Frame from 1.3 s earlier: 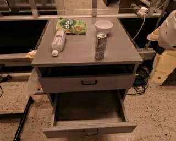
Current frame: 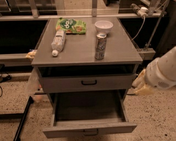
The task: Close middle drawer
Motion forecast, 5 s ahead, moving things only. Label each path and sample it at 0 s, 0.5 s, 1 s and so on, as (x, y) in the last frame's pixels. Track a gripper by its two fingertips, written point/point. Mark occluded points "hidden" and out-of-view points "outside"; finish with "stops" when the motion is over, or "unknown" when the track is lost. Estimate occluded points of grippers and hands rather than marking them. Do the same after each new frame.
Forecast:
robot gripper: (134, 92)/(133, 85) (129, 100)/(128, 95) (128, 106)/(127, 103) (131, 120)/(130, 117) (128, 131)/(127, 128) (127, 131)/(127, 128) (125, 132)/(125, 129) (123, 132)/(122, 129) (121, 132)/(120, 129) (119, 131)/(119, 128) (117, 129)/(117, 126)

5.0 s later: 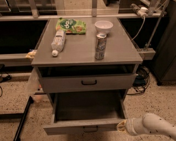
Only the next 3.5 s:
gray drawer with black handle: (89, 110) (89, 107) (88, 103) (88, 99) (88, 94) (87, 90) stops
robot gripper: (117, 129)/(117, 126) (116, 126)/(115, 122) (114, 120)/(114, 117) (113, 114)/(112, 112) (111, 107)/(111, 105) (109, 103)/(109, 100) (110, 105)/(110, 103) (110, 108)/(110, 105)

